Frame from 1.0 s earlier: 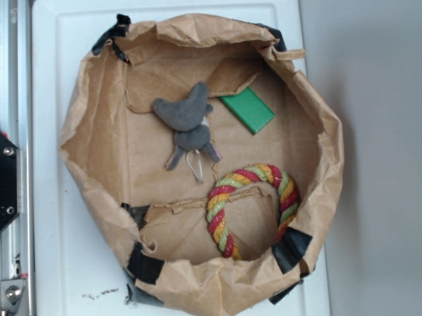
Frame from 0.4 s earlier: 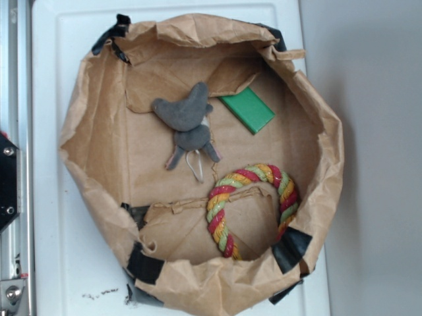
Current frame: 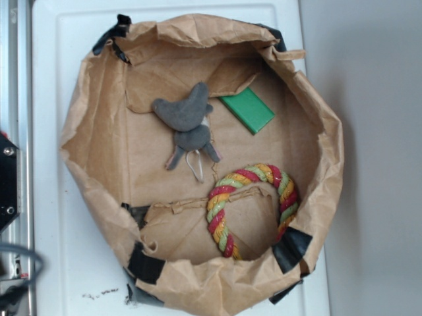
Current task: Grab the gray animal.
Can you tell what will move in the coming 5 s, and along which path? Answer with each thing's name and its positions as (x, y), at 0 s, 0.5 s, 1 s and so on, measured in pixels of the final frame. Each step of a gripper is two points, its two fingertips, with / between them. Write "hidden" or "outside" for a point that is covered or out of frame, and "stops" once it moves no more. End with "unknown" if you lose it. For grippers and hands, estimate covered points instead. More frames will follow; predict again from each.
robot's right gripper: outside outside/(27, 258) (47, 195)/(105, 264) (158, 200)/(223, 243) (197, 195)/(260, 231) (216, 187)/(275, 219) (220, 166)/(272, 194) (223, 166)/(262, 184) (226, 175)/(255, 189) (192, 151)/(250, 181) (192, 113)/(248, 138)

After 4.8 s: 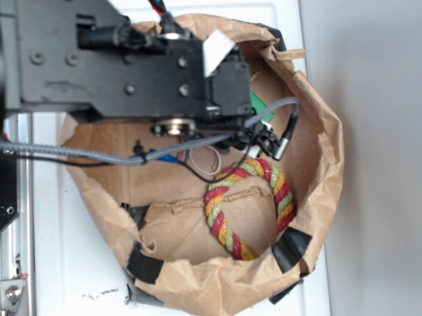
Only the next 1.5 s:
gray plush animal: (196, 120) (196, 120) (198, 126) (206, 141)
robot's right gripper: (190, 121)/(249, 151) (190, 107)/(243, 127) (200, 120)/(244, 138) (208, 135)/(236, 147)

